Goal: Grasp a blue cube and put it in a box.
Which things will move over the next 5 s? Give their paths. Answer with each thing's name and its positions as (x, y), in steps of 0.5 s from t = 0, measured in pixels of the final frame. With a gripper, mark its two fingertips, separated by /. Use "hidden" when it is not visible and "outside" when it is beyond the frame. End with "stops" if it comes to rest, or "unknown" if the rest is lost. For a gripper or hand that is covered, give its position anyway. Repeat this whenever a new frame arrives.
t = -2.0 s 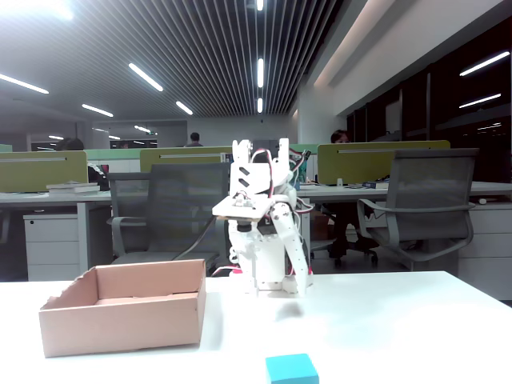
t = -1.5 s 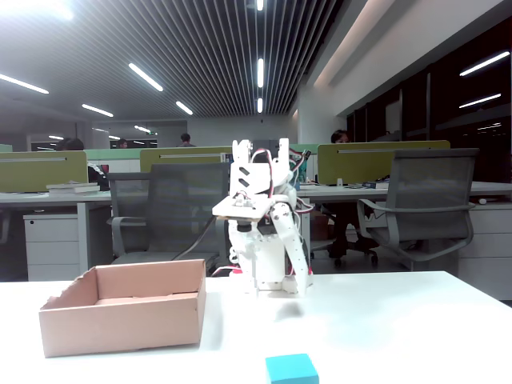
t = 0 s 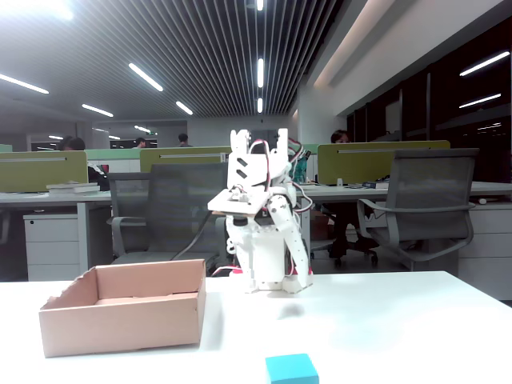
blue cube: (292, 382) (292, 382) (292, 382) (292, 382) (292, 382) (294, 382) (296, 382) (297, 382) (297, 382) (297, 381) (291, 370)
white robot gripper: (252, 289)/(304, 288) (223, 247)/(284, 244) (197, 237)/(281, 228) (218, 283)/(325, 267) (245, 350)/(356, 333) (256, 372)/(356, 361) (263, 381)/(349, 377) (260, 382)/(340, 382) (265, 382)/(335, 382) (269, 382)/(331, 382) (264, 375)/(323, 376)

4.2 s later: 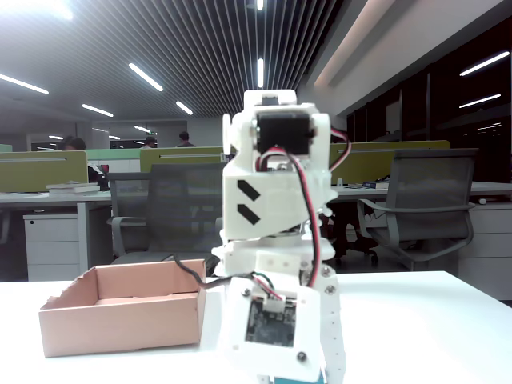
blue cube: (298, 382) (297, 380) (278, 352) (248, 308) (205, 271) (144, 245) (144, 258) (145, 272) (144, 288) (143, 301) (143, 302)
white robot gripper: (269, 382)/(333, 382) (269, 382)/(331, 382) (252, 358)/(309, 359) (221, 315)/(275, 318) (183, 278)/(225, 282) (132, 250)/(150, 255) (134, 263)/(149, 269) (137, 276)/(148, 283) (137, 292)/(147, 300) (137, 306)/(147, 316) (139, 306)/(156, 317)

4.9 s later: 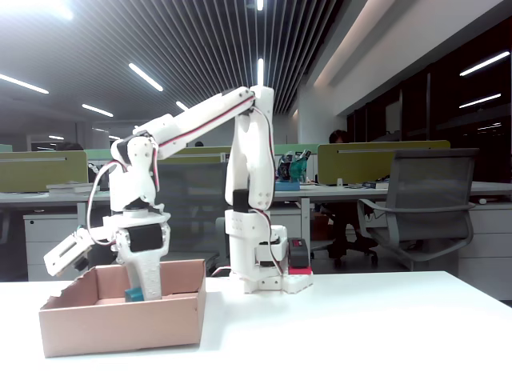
white robot gripper: (139, 306)/(155, 317) (140, 306)/(159, 316) (142, 290)/(159, 302) (131, 265)/(141, 273) (135, 242)/(149, 246) (144, 218)/(164, 218) (156, 201)/(185, 197) (181, 204)/(225, 199) (213, 215)/(270, 211) (239, 243)/(300, 238) (249, 265)/(310, 262)

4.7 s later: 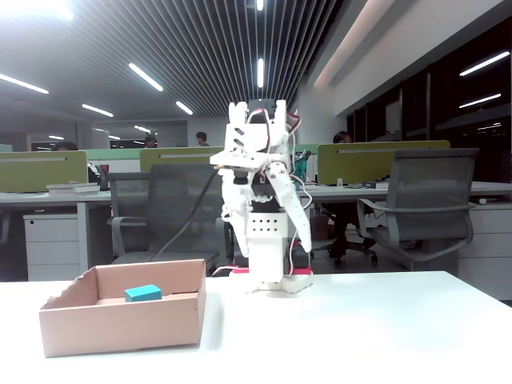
white robot gripper: (246, 256)/(308, 252) (251, 271)/(311, 269) (257, 287)/(314, 286) (260, 296)/(315, 296) stops

